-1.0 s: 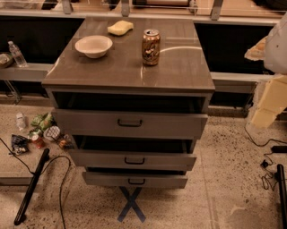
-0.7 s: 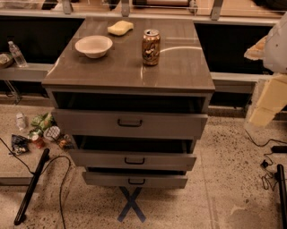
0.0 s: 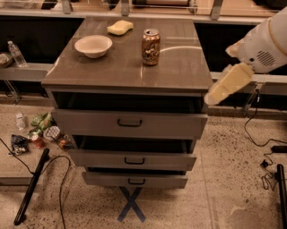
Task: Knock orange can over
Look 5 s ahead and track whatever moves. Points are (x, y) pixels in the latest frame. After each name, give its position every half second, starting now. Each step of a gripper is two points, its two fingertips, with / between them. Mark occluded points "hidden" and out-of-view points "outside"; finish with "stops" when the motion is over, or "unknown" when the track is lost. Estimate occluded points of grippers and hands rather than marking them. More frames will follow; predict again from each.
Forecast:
orange soda can: (151, 47) (151, 47) (151, 47) (151, 47) (151, 47) (151, 47) (151, 47) (146, 47) (146, 42) (158, 38) (165, 37)
robot gripper: (208, 100)/(227, 51) (191, 87)/(218, 48) (186, 84)/(214, 48) (176, 74)/(205, 44) (169, 66)/(198, 42) (155, 60)/(182, 38) (138, 57)/(163, 35) (136, 51)/(149, 38) (138, 46)/(145, 34) (151, 44)/(155, 34) (161, 45)/(164, 34)

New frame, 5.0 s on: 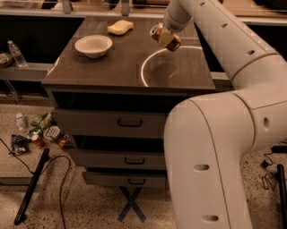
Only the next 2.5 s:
orange soda can: (165, 37) (167, 40) (165, 42) (160, 44) (150, 39) (151, 41)
robot gripper: (161, 45)/(164, 34) (164, 49)/(166, 38) (161, 52)/(164, 40) (162, 58)/(165, 41) (164, 65)/(168, 35) (165, 65)/(169, 34)

